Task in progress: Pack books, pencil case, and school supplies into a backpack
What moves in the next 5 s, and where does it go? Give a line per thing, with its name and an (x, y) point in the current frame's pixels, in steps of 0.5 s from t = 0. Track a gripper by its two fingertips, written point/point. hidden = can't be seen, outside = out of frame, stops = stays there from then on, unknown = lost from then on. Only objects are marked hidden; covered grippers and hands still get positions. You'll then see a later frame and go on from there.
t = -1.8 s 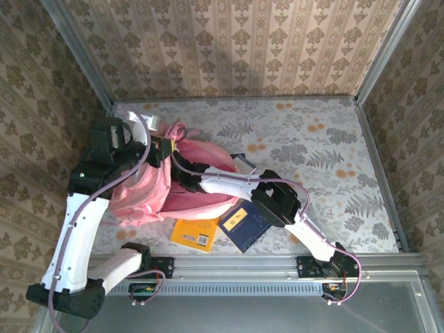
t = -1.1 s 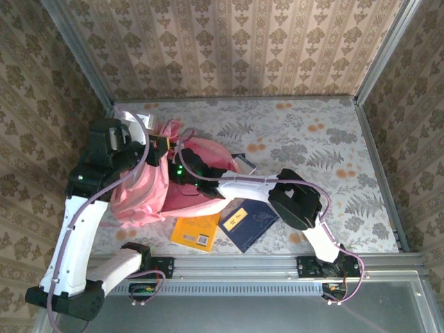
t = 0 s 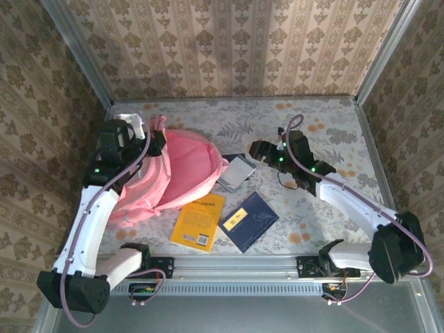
pink backpack: (163, 175) (157, 175) (157, 175) (157, 175) (157, 175) (157, 175) (160, 176) (168, 177) (173, 182) (177, 185) (177, 185)
small grey notebook: (235, 173) (235, 173) (235, 173) (231, 177) (228, 180) (224, 182) (230, 177) (244, 167) (232, 169) (214, 170) (190, 171)
left gripper: (166, 142)/(165, 139) (176, 148)/(175, 145) (179, 148)/(178, 145) (179, 148)/(178, 145) (180, 148)/(179, 145) (181, 148)/(180, 145) (177, 146)/(177, 143) (170, 143)/(169, 140) (178, 149)/(177, 147) (185, 155)/(184, 152) (185, 154)/(185, 151)
right gripper: (249, 148)/(252, 144) (242, 149)/(245, 145) (240, 153)/(250, 161) (242, 160)/(245, 168) (237, 167)/(244, 174) (231, 174)/(237, 178) (237, 174)/(240, 175) (253, 165)/(255, 167) (240, 167)/(242, 169) (221, 168)/(223, 170) (188, 167)/(190, 170)

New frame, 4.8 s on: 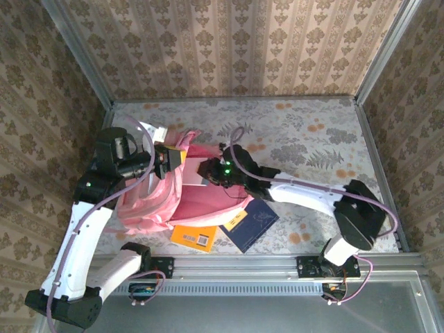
pink backpack: (178, 185) (177, 185) (176, 184) (174, 183) (171, 180) (164, 172) (166, 178) stops
wide navy book with yellow label: (248, 222) (248, 222) (248, 222) (248, 222) (248, 222) (248, 222) (248, 222) (248, 222) (246, 219) (241, 215) (236, 210)
left gripper: (186, 155)/(185, 153) (184, 152)/(183, 150) (183, 151)/(182, 148) (177, 149)/(176, 147) (172, 145)/(171, 142) (169, 131)/(169, 128) (196, 144)/(196, 142) (201, 146)/(200, 144) stops
right gripper: (196, 169)/(198, 171) (176, 166)/(177, 168) (166, 168)/(168, 168) (171, 170)/(175, 165) (192, 171)/(196, 166) (248, 185)/(250, 178) (255, 219)/(259, 221) (256, 228)/(269, 235) (250, 219)/(264, 230) (248, 212)/(261, 221) (246, 205)/(258, 213)

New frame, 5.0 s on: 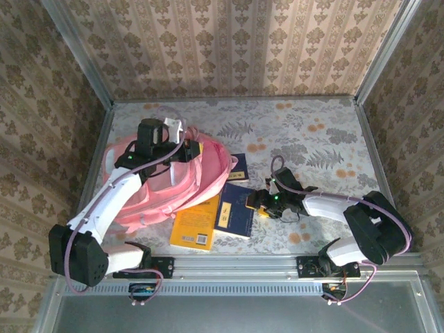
wide navy book with yellow label: (236, 210) (235, 210) (230, 207) (229, 207) (236, 196) (244, 184) (245, 178) (240, 168) (235, 159) (232, 149) (232, 143)
left gripper: (203, 148)/(202, 146) (203, 148)/(203, 146) (204, 149)/(203, 146) (205, 149)/(204, 146) (216, 155)/(210, 149) (228, 161)/(216, 152) (236, 167)/(221, 155) (231, 160)/(220, 153) (225, 153)/(220, 151) (221, 146)/(218, 147) (218, 142)/(214, 143)
right gripper: (246, 205)/(258, 213) (241, 204)/(254, 212) (236, 197)/(248, 206) (231, 203)/(235, 205) (238, 191)/(241, 193) (244, 180)/(247, 182) (246, 175)/(248, 177) (250, 171)/(252, 173) (254, 168)/(256, 170) (248, 161)/(252, 164) (240, 153)/(243, 158)

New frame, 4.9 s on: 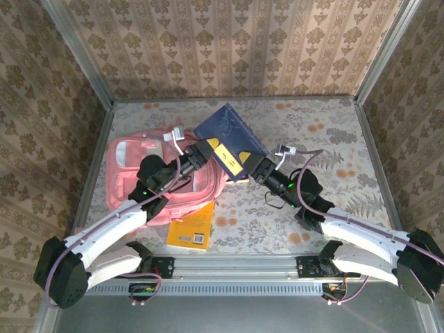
pink backpack: (167, 178) (167, 178) (167, 178) (167, 178) (167, 178) (167, 178) (169, 177) (178, 173) (182, 174) stops
wide navy book with yellow label: (231, 142) (236, 144) (264, 162) (269, 165) (273, 169) (268, 166) (234, 177) (197, 188) (198, 181) (199, 175) (190, 171)
yellow book: (192, 220) (192, 220) (192, 220) (192, 220) (192, 220) (192, 220) (196, 228) (201, 233) stops
left gripper: (219, 141)/(216, 142) (216, 145)/(209, 144) (205, 152)/(201, 146) (202, 157)/(199, 151) (198, 163)/(197, 156) (188, 151)/(187, 148) (177, 151)/(176, 148) (184, 142)/(183, 139) (186, 144)/(185, 141) stops
right gripper: (239, 153)/(243, 158) (243, 154)/(245, 157) (266, 170)/(268, 173) (271, 172)/(272, 175) (275, 175)/(276, 178) (272, 172)/(273, 175) (241, 178)/(243, 180) (204, 189)/(207, 191) (205, 179)/(207, 181) (205, 169)/(207, 171) (194, 163)/(196, 165)

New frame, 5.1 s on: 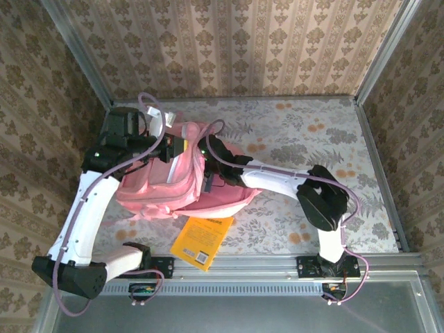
pink backpack: (183, 173) (176, 170) (174, 168) (161, 164) (149, 169) (149, 172) (152, 173) (153, 173) stops
wide navy book with yellow label: (188, 171) hidden (186, 176) (171, 166) hidden hidden hidden hidden hidden hidden hidden
thick navy book with yellow label: hidden (225, 169) hidden (225, 169) (225, 169) (225, 169) (220, 169) (223, 166) (235, 161) (240, 158) (233, 171)
left gripper: (188, 145)/(187, 142) (182, 144)/(182, 141) (170, 139)/(169, 137) (150, 134)/(150, 131) (164, 137)/(163, 134) (179, 143)/(178, 140) (186, 147)/(186, 144) (190, 147)/(189, 143) (194, 146)/(193, 141) (207, 147)/(201, 139) (219, 160)/(206, 148)
right gripper: (191, 162)/(194, 164) (190, 160)/(194, 155) (196, 159)/(201, 153) (223, 159)/(226, 153) (238, 161)/(244, 157) (240, 165)/(248, 171) (236, 167)/(242, 173) (239, 162)/(241, 166) (247, 155)/(250, 158) (253, 156)/(255, 157) (251, 168)/(254, 165)

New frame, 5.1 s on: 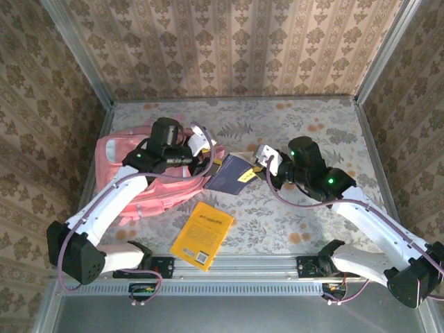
thick navy book with yellow label: (231, 173) (231, 171) (229, 171) (227, 167) (222, 147) (216, 123) (215, 121) stops
left gripper: (221, 163)/(207, 149) (220, 167)/(205, 153) (224, 172)/(210, 155) (226, 169)/(217, 157) (219, 145)/(215, 143) (213, 120)/(210, 122) (211, 118)/(209, 120) (210, 116)/(208, 118) (208, 115)/(206, 117) (207, 115)/(205, 118) (209, 116)/(205, 121)
right gripper: (251, 170)/(254, 167) (250, 168)/(253, 166) (250, 168)/(254, 164) (251, 167)/(259, 156) (253, 162)/(265, 147) (249, 153)/(260, 146) (239, 141)/(246, 138) (228, 128)/(232, 131) stops

